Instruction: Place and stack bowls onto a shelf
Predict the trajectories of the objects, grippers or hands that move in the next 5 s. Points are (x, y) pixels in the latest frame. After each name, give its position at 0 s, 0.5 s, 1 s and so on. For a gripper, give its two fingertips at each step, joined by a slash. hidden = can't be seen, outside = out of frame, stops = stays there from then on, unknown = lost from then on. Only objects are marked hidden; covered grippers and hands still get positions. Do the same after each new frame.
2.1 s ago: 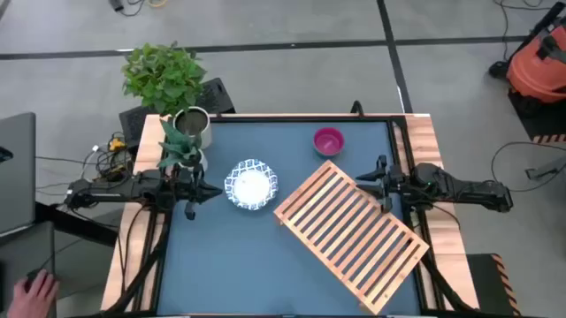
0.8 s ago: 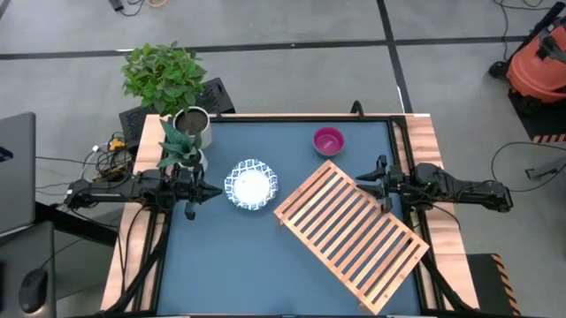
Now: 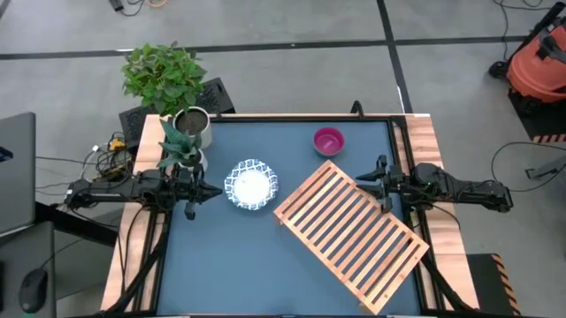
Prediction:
robot's left gripper: (223, 193)/(223, 193) (223, 193)/(223, 193) (222, 180)/(222, 180) (221, 174)/(221, 174) (218, 167)/(218, 167) (169, 121)/(169, 121) (206, 123)/(207, 127) (210, 131)/(213, 132) (219, 136)/(223, 137) stops
robot's right gripper: (356, 185)/(355, 177) (356, 185)/(355, 177) (355, 180)/(356, 172) (355, 179)/(355, 172) (366, 163)/(364, 159) (396, 118)/(397, 113) (359, 104)/(370, 99) (344, 119)/(356, 119) (336, 134)/(348, 134) (333, 138)/(345, 138) (338, 138)/(342, 138)

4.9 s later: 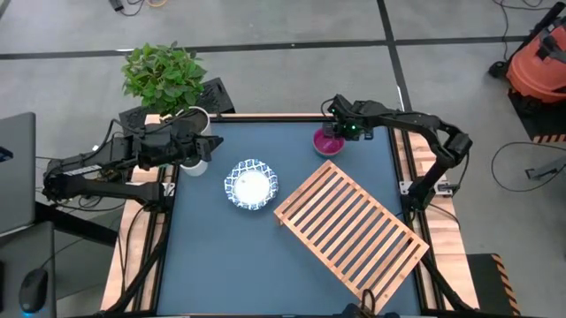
translucent purple bowl: (328, 141) (326, 141) (326, 141) (328, 140) (342, 144) (341, 144) (342, 144) (341, 144) (340, 144) (337, 145) (334, 144)
red bowl: (328, 142) (326, 142) (326, 142) (328, 140) (342, 145) (341, 145) (342, 145) (341, 145) (340, 145) (337, 145) (334, 145)
teal bowl: (328, 145) (326, 145) (326, 145) (328, 142) (342, 148) (341, 148) (342, 148) (341, 148) (340, 148) (337, 148) (334, 148)
robot's right gripper: (337, 138)/(343, 138) (339, 138)/(341, 138) (341, 139)/(341, 139) (338, 130)/(338, 130) (346, 136)/(350, 136) (347, 147)/(359, 146) (350, 151)/(361, 151) (352, 151)/(359, 150) (353, 150)/(357, 150) (352, 148)/(355, 148) (349, 143)/(349, 143)

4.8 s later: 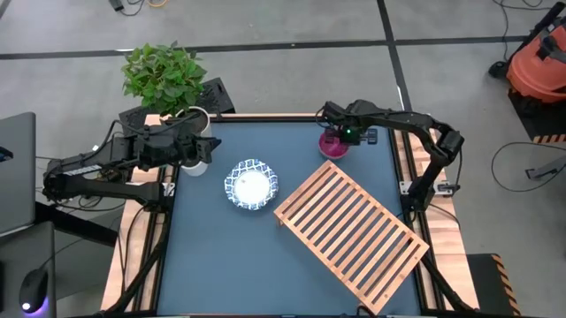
translucent purple bowl: (334, 144) (334, 144) (334, 144) (335, 144) (335, 144) (333, 143) (324, 141) (332, 155) (340, 169) (351, 199) (367, 242)
robot's right gripper: (349, 143)/(349, 143) (347, 144)/(352, 144) (346, 143)/(351, 143) (348, 147)/(353, 147) (348, 147)/(351, 147) (347, 144)/(348, 144) (338, 139)/(338, 139) (337, 133)/(337, 133) (343, 143)/(343, 143) (369, 196)/(369, 196) (383, 238)/(383, 238)

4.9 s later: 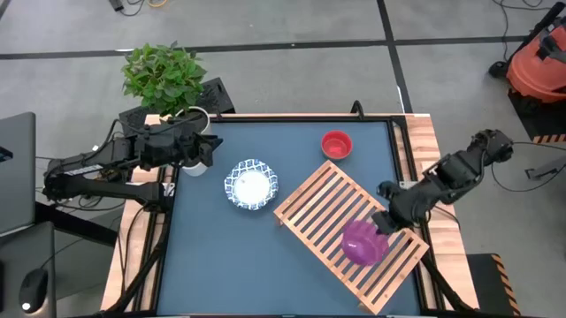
translucent purple bowl: (364, 243) (376, 239) (386, 238) (389, 246) (390, 252) (390, 256) (390, 259) stops
robot's left gripper: (219, 136)/(223, 139) (226, 138)/(230, 140) (227, 138)/(231, 141) (229, 138)/(233, 141) stops
robot's right gripper: (380, 235)/(380, 235) (392, 235)/(393, 235) (399, 224)/(399, 224) (397, 229)/(397, 229) (402, 234)/(402, 234) (401, 236)/(401, 236) (403, 243)/(403, 243) (402, 245)/(404, 242) (389, 235)/(393, 231) (379, 219)/(383, 215) (359, 168)/(364, 166)

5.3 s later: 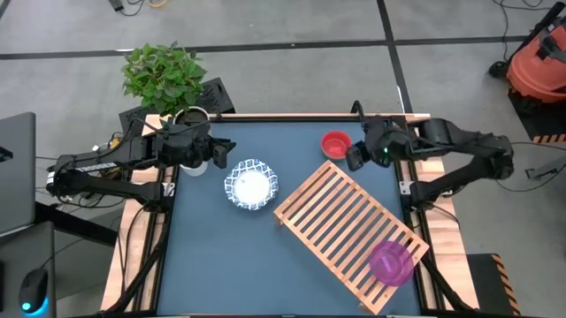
robot's right gripper: (347, 148)/(352, 146) (339, 133)/(344, 130) (357, 135)/(366, 132) (367, 133)/(378, 131) (360, 146)/(370, 145) (356, 147)/(365, 148) (348, 151)/(357, 153) (344, 151)/(352, 152) (347, 149)/(351, 150) stops

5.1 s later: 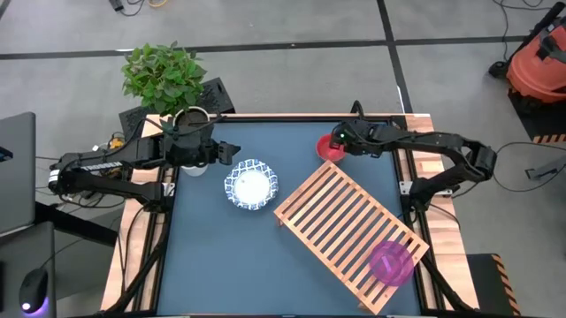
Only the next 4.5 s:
robot's right gripper: (347, 145)/(347, 145) (345, 145)/(349, 145) (340, 152)/(348, 154) (342, 150)/(347, 151) (335, 146)/(342, 147) (335, 146)/(342, 147) (338, 145)/(344, 146) stops

